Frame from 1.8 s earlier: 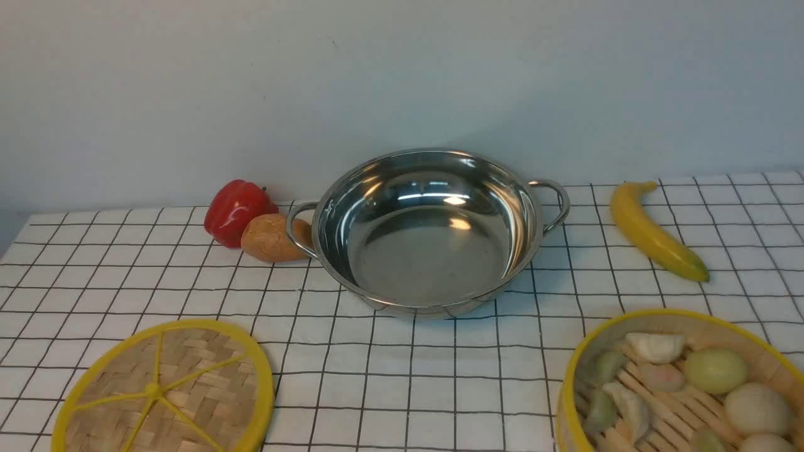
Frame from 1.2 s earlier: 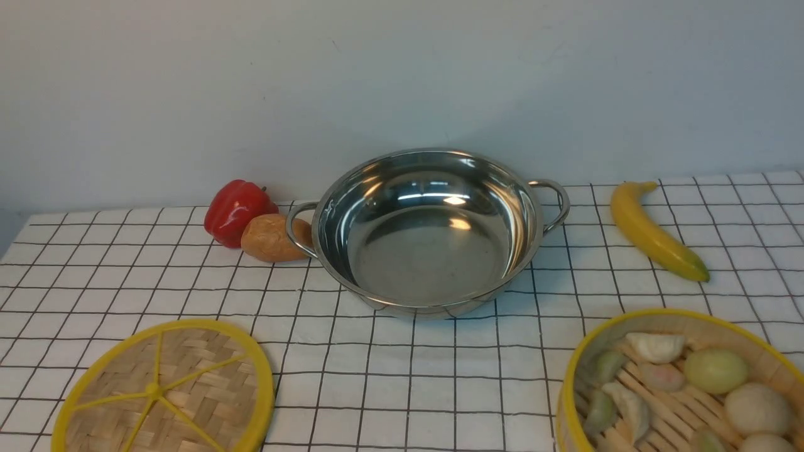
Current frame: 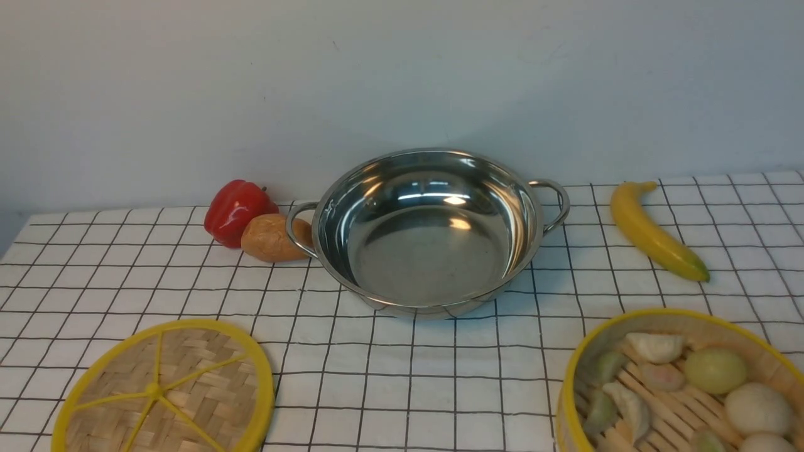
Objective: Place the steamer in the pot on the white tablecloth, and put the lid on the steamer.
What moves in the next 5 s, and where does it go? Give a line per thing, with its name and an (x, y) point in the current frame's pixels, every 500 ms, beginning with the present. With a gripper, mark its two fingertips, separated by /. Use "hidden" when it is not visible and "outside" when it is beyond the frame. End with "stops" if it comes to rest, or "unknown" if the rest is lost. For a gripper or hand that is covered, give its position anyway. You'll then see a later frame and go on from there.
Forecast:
bamboo steamer with yellow rim: (687, 398) (687, 398) (687, 398) (687, 398) (687, 398) (687, 398) (687, 398) (687, 398) (673, 354) (660, 310) (538, 239)
robot's right gripper: outside outside outside outside outside outside outside outside outside (663, 413)/(667, 401) (538, 308)/(539, 296)

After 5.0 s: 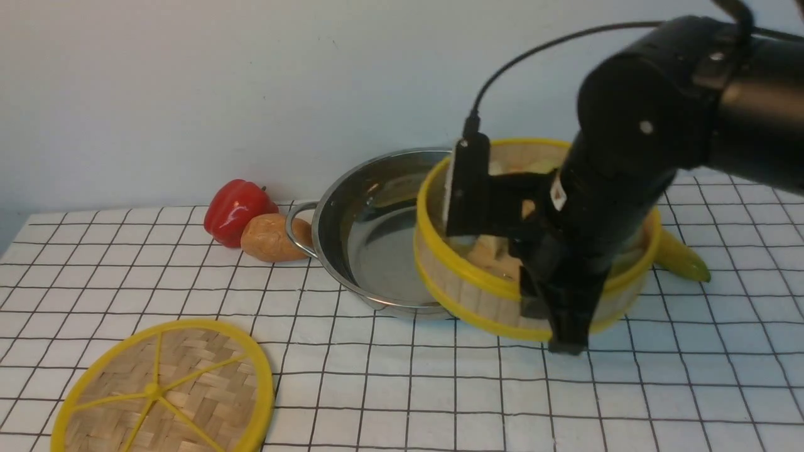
bamboo steamer with yellow rim: (538, 239) (473, 223) (424, 213) (437, 224) (434, 227) (432, 231) stops
robot's right gripper: (538, 308)/(539, 296) (452, 245)/(452, 235) (438, 268)/(437, 259) (459, 279)/(458, 270) (450, 293)/(449, 285) (450, 293)/(449, 284) (450, 298)/(446, 271) (451, 300)/(447, 271) (452, 284)/(449, 254) (518, 148)/(524, 128) outside

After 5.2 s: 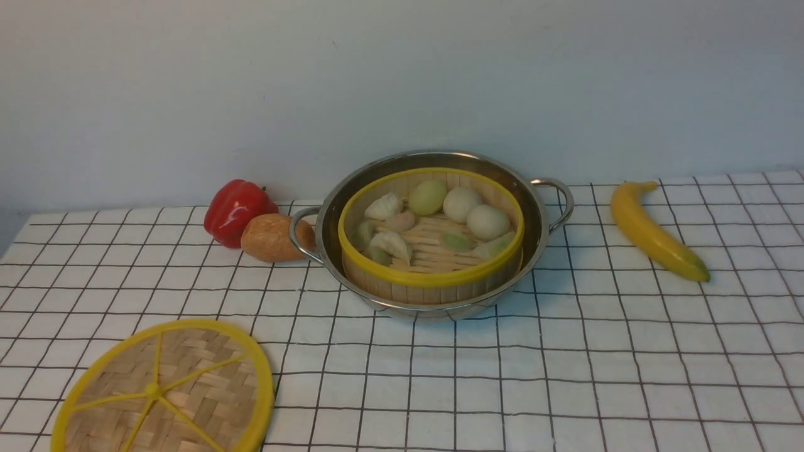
robot's left gripper: outside outside outside outside outside outside outside outside outside/(16, 399) outside/(29, 362) (72, 388)/(103, 394)

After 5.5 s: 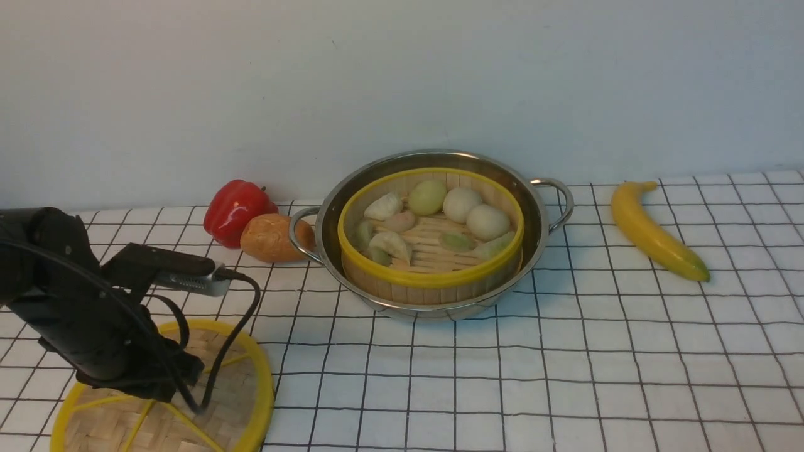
woven lid with yellow spokes: (162, 399) (156, 392) (149, 384) (191, 324) (304, 187) (361, 193) (417, 200) (422, 200) (427, 201) (431, 203) (432, 211)
robot's left gripper: (147, 383)/(171, 389) (133, 376)/(153, 381) (142, 390)/(160, 394) (136, 289)/(148, 292) (284, 161)/(290, 169) (392, 140)/(394, 150) (402, 171)/(401, 181) (418, 172)/(417, 182) (421, 169)/(419, 179) (422, 166)/(420, 176) (427, 180)/(425, 189)

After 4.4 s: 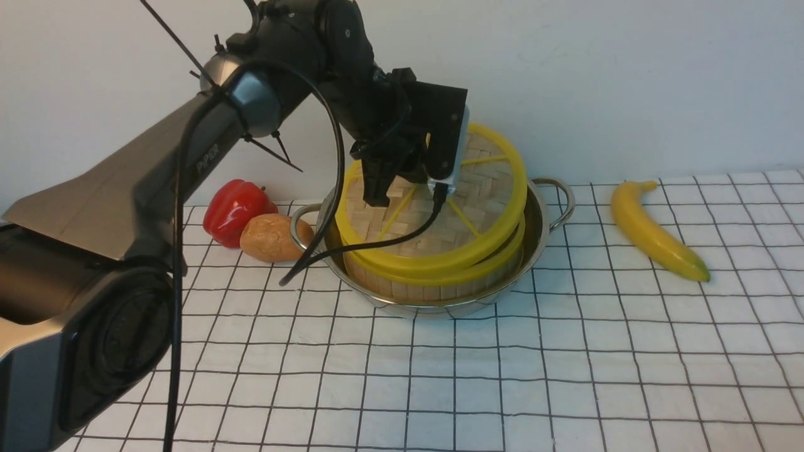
woven lid with yellow spokes: (431, 201) (432, 210) (433, 218) stops
robot's left gripper: (422, 166)/(420, 176) (425, 177)/(423, 186) (430, 181)/(428, 190) (440, 172)/(437, 199) (436, 178)/(435, 208) (414, 78)/(423, 112) outside/(418, 2) outside outside/(143, 15) outside/(10, 357) outside

